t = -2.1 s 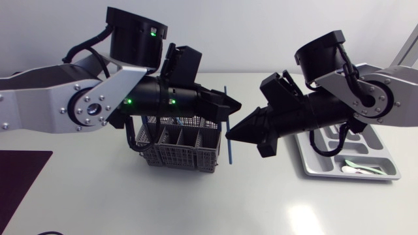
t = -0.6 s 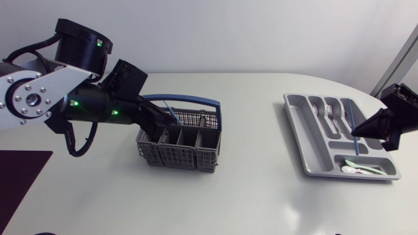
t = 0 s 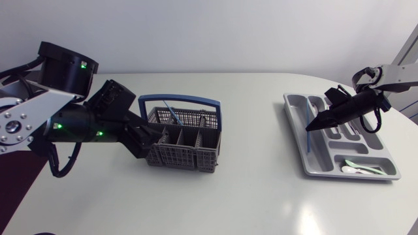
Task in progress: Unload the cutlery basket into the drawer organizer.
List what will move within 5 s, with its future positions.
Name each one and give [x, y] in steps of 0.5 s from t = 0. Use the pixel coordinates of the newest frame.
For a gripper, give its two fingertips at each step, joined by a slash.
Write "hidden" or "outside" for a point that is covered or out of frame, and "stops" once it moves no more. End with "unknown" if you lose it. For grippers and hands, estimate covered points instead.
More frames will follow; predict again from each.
blue plastic stick: [308, 125] [306, 129] [303, 133] [301, 136] stops
blue plastic stick: [178, 119] [178, 119] [178, 119] [179, 120] [184, 121] [197, 124] [210, 127] [210, 127] [210, 127] [202, 129] [202, 127]
grey cutlery basket with blue handle: [180, 136] [180, 136] [180, 136] [181, 137] [184, 138] [189, 141] [195, 145] stops
robot's left gripper: [148, 123]/[163, 137] [128, 132]/[145, 146] [123, 140]/[139, 152] [131, 152]/[139, 157] [142, 149]/[147, 152] [157, 132]/[161, 134] [156, 122]/[162, 126] [137, 116]/[149, 124] [135, 117]/[148, 127] [138, 123]/[150, 133] [140, 125]/[152, 135]
robot's right gripper: [306, 131]/[306, 131] [302, 122]/[310, 122] [248, 111]/[258, 107] [223, 110]/[226, 109] [212, 115]/[213, 114] [232, 143]/[233, 143] [233, 159]/[236, 157] [217, 112]/[226, 112] [207, 111]/[215, 112] [200, 118]/[206, 118] [199, 120]/[202, 119]

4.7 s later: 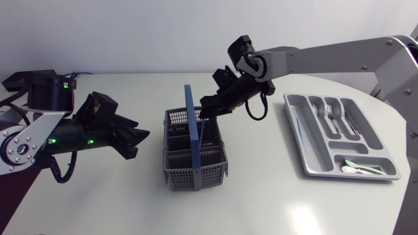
blue plastic stick: [202, 129] [201, 127] [212, 104] [265, 99] [309, 117] [316, 138] [310, 144] stops
robot's left gripper: [139, 123]/[151, 134] [140, 125]/[152, 135] [139, 126]/[152, 137] [139, 125]/[152, 136] [142, 127]/[154, 138] [141, 127]/[153, 138] [141, 119]/[154, 129] [153, 98]/[162, 102] [166, 103]/[170, 104] [169, 109]/[172, 110] [161, 138]/[164, 140]
robot's right gripper: [199, 118]/[205, 118] [199, 119]/[200, 119] [207, 97]/[207, 97] [260, 74]/[261, 74] [312, 102]/[313, 102] [308, 125]/[309, 125] [304, 118]/[314, 118] [271, 137]/[273, 135] [235, 170]/[236, 169] [228, 170]/[229, 168] [242, 148]/[243, 147]

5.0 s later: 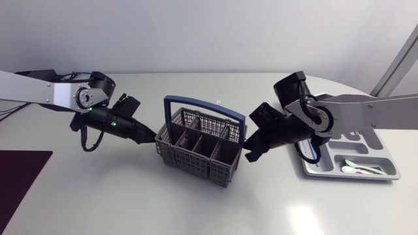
grey cutlery basket with blue handle: [201, 143] [199, 142] [195, 142] [193, 139] [192, 138] stops
robot's left gripper: [161, 138]/[164, 140] [147, 142]/[149, 145] [150, 150]/[152, 154] [152, 152]/[155, 155] [148, 149]/[150, 152] [151, 149]/[154, 153] [150, 147]/[152, 150] [122, 122]/[133, 133] [94, 115]/[117, 130] [63, 102]/[97, 116] [64, 108]/[99, 122]
robot's right gripper: [242, 148]/[243, 147] [246, 133]/[247, 132] [239, 144]/[240, 143] [234, 133]/[236, 132] [238, 136]/[239, 135] [234, 137]/[235, 136] [235, 134]/[236, 133] [265, 126]/[279, 119] [289, 118]/[320, 105] [317, 114]/[355, 103] [335, 126]/[379, 118]

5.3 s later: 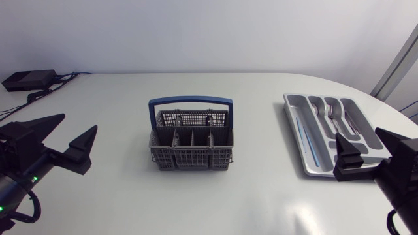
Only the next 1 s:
robot's left gripper: [65, 112]/[100, 126] [64, 126]/[99, 137] [57, 139]/[94, 145]
robot's right gripper: [333, 135]/[376, 130] [328, 146]/[366, 145] [328, 146]/[366, 145]

